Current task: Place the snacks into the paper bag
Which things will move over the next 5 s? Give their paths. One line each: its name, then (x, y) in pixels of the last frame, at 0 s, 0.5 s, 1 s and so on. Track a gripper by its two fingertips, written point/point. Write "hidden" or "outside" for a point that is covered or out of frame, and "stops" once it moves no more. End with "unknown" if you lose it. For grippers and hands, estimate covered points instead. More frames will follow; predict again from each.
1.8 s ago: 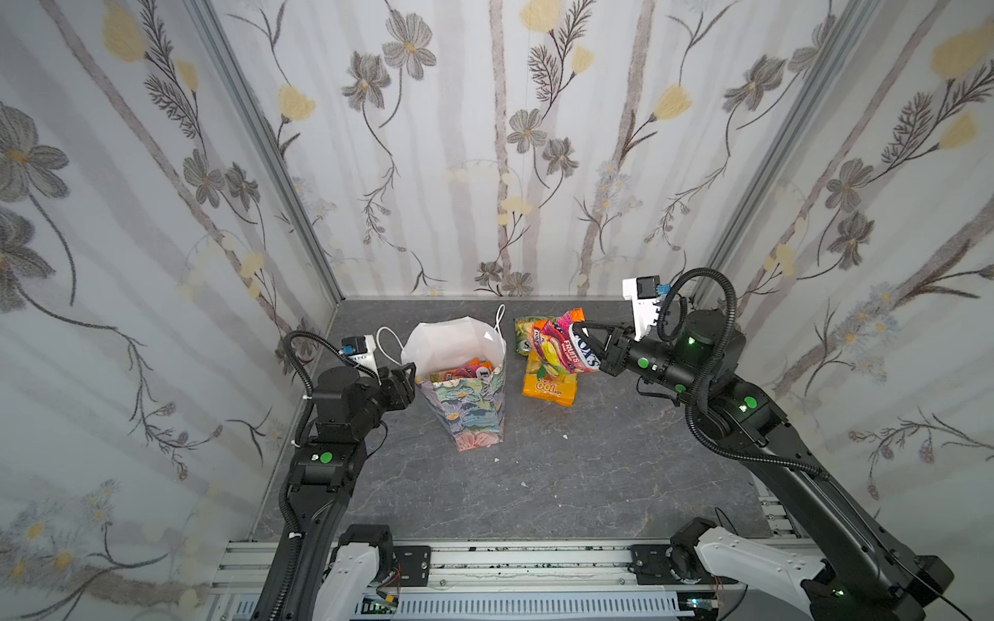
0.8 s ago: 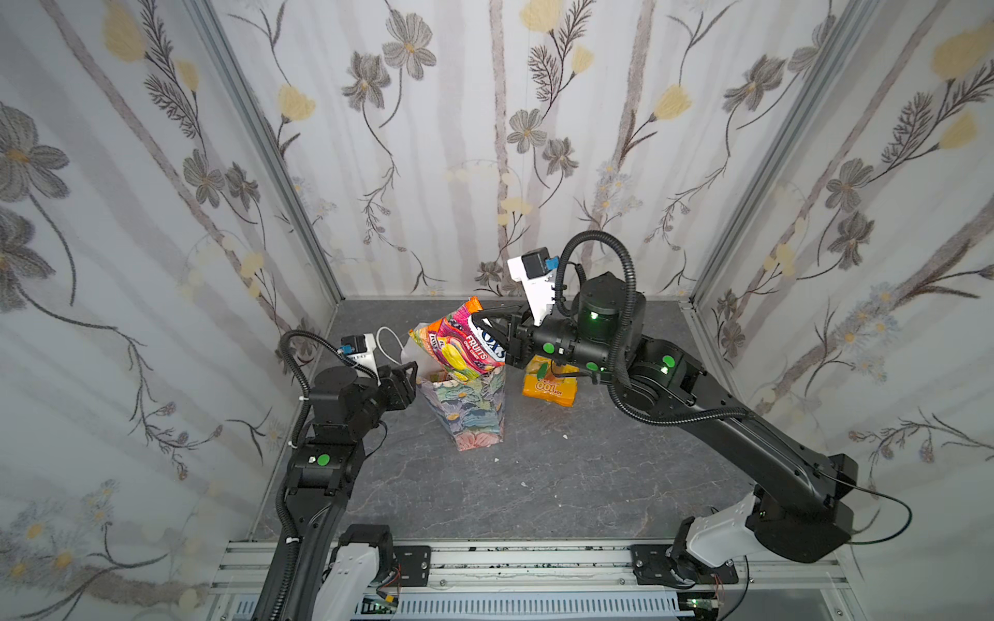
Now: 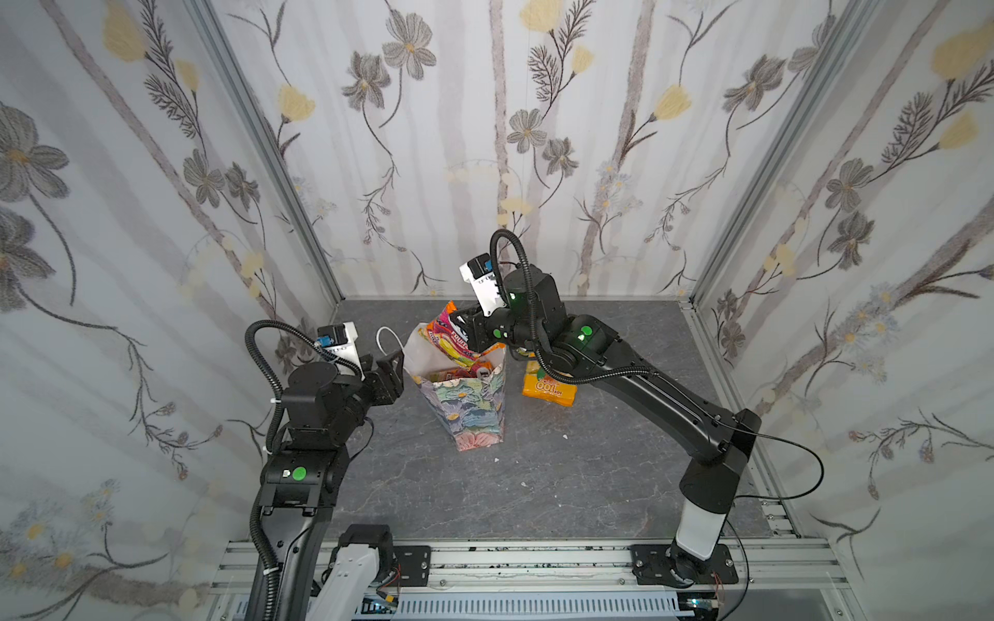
pink and orange Fox's candy packet: (457, 337) (452, 354) (461, 368) stops
robot's left gripper: (375, 354)/(402, 353) (376, 347)/(404, 348) (401, 345)/(426, 349) (439, 342)/(463, 349) (460, 335)/(473, 338) (476, 359)/(480, 360) (477, 353)/(485, 355) (421, 334)/(449, 337) (389, 374)/(417, 371) (387, 362)/(415, 358) (374, 379)/(404, 371)
robot's right gripper: (451, 315)/(452, 314) (447, 322)/(448, 322) (448, 329)/(460, 324) (472, 320)/(487, 312) (557, 355)/(575, 350) (590, 392)/(614, 391) (589, 402)/(613, 402) (585, 409)/(609, 410) (575, 413)/(600, 413) (564, 414)/(587, 414) (559, 395)/(582, 393)

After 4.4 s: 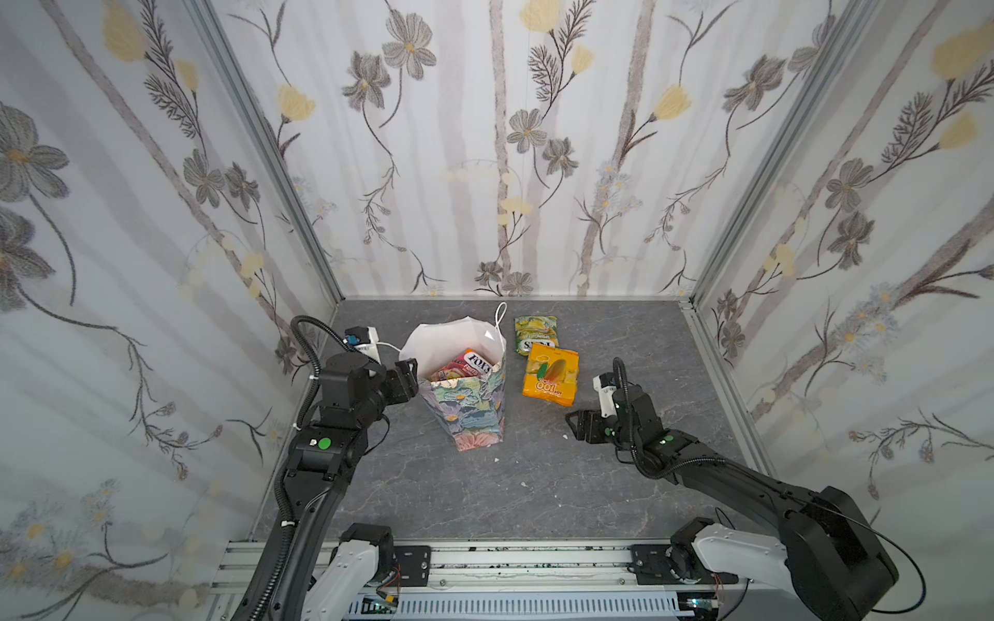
robot's left gripper: (389, 364)/(416, 360) (372, 375)/(403, 368) stops
robot's right gripper: (566, 417)/(590, 417) (559, 398)/(581, 396) (553, 391)/(573, 389) (553, 393)/(571, 392) (564, 372)/(585, 372) (547, 325)/(569, 324) (550, 339)/(571, 339) (567, 395)/(588, 393) (554, 404)/(573, 401) (551, 397)/(567, 395) (560, 393)/(560, 393)

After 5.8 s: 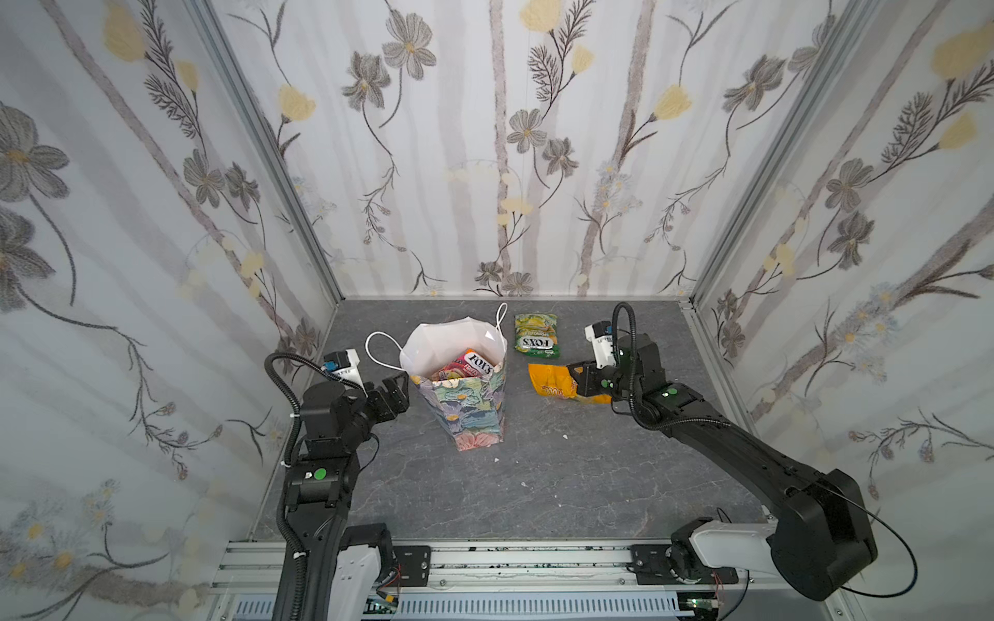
orange mango snack packet: (568, 383) (562, 357) (555, 325) (536, 290) (504, 263) (460, 297) (453, 316) (447, 335) (445, 351) (448, 360) (453, 360)
robot's left gripper: (375, 380)/(407, 373) (375, 380)/(407, 374) (376, 380)/(407, 374) (376, 381)/(408, 374) (378, 381)/(409, 375) (378, 380)/(410, 374) (377, 372)/(410, 366) (381, 359)/(410, 354) (389, 362)/(414, 357) stops
robot's right gripper: (566, 367)/(567, 367) (565, 342)/(565, 342) (562, 303)/(562, 303) (555, 258)/(555, 258) (510, 232)/(510, 232) (462, 269)/(462, 269) (440, 305)/(441, 305) (450, 310)/(450, 309) (454, 332)/(454, 332) (434, 345)/(454, 327) (476, 329)/(493, 317)

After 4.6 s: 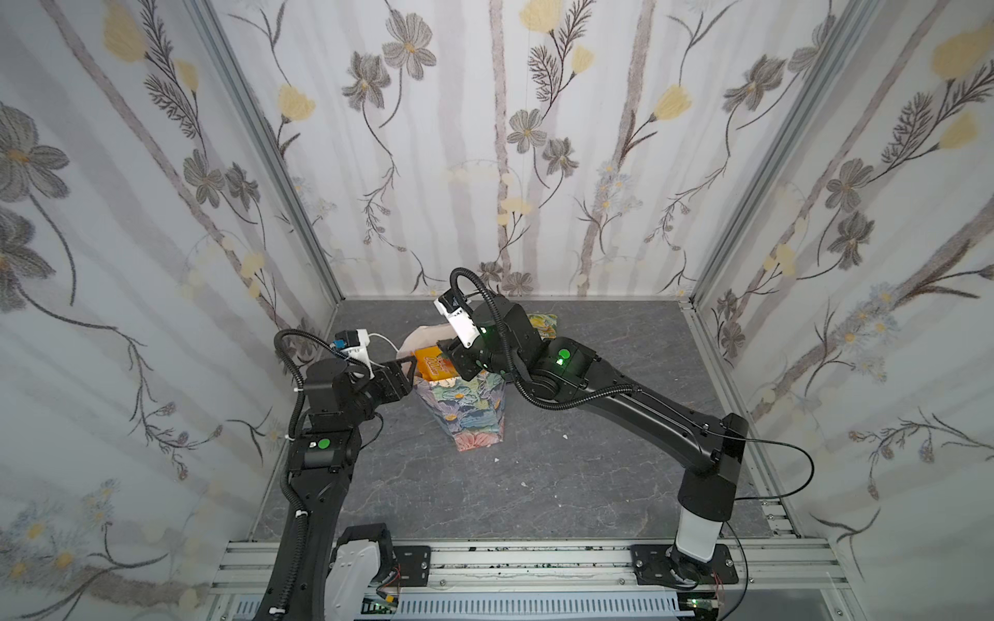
green Fox's candy packet: (536, 335) (536, 335) (536, 335) (536, 335) (536, 335) (536, 335) (536, 335) (536, 336) (539, 339) (555, 342) (546, 310)
robot's right gripper: (440, 342)/(456, 328) (498, 324)/(517, 313) (560, 338)/(581, 334) (554, 352)/(578, 348) (553, 352)/(574, 349) (551, 351)/(571, 348) (545, 350)/(564, 347) (544, 351)/(553, 350) (550, 350)/(550, 350) (545, 329)/(545, 329) (530, 295)/(530, 295)

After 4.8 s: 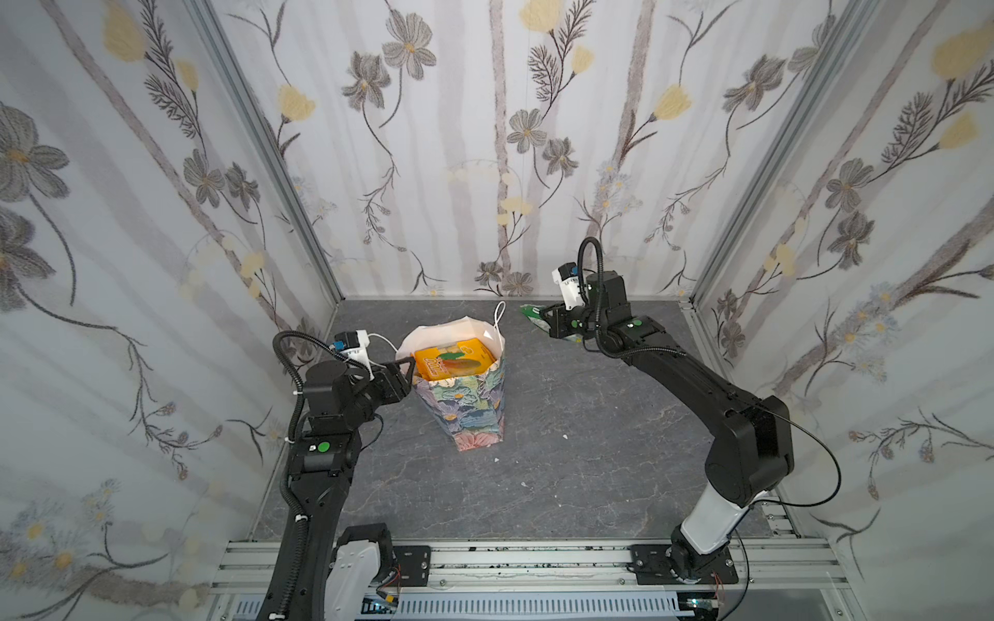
orange mango snack packet: (453, 360) (453, 360) (453, 360) (453, 360) (453, 360) (453, 362) (451, 363) (448, 363) (447, 363) (451, 362) (484, 357)
green Fox's candy packet: (553, 323) (536, 290) (504, 296) (472, 302) (440, 307) (449, 323) (457, 344) (457, 358) (458, 357) (463, 356) (499, 352)
floral paper bag: (461, 380) (461, 380) (461, 380) (461, 380) (461, 380) (461, 380) (461, 380) (461, 380) (461, 380) (468, 379) (498, 378)
robot's left gripper: (393, 361)/(413, 358) (392, 361)/(412, 358) (392, 361)/(412, 358) (391, 362)/(411, 358) (391, 361)/(411, 358) (390, 361)/(411, 358) (390, 361)/(411, 358) (390, 361)/(411, 358) (390, 361)/(411, 358) (389, 355)/(411, 352) (375, 318)/(401, 316)
robot's right gripper: (540, 312)/(540, 312) (529, 280)/(529, 280) (516, 244)/(516, 244) (455, 268)/(456, 268) (437, 296)/(437, 295) (442, 311)/(442, 311) (436, 327)/(452, 313) (445, 321)/(464, 306) (492, 336)/(519, 322) (504, 319)/(504, 319) (559, 330)/(560, 330)

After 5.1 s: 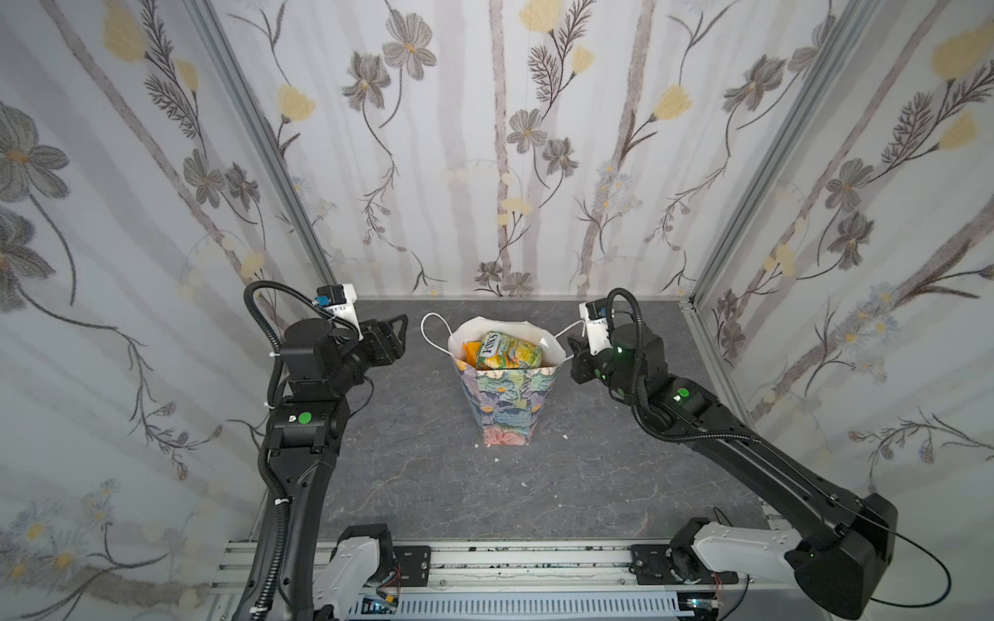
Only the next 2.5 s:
robot's left gripper: (378, 319)/(405, 317) (381, 326)/(414, 320) (358, 375)/(396, 359) (362, 385)/(399, 374) (371, 377)/(408, 371) (371, 377)/(408, 371)
robot's right gripper: (570, 337)/(570, 337) (588, 338)/(615, 332) (621, 376)/(657, 381) (649, 389)/(688, 399) (648, 387)/(687, 394) (636, 377)/(673, 378)

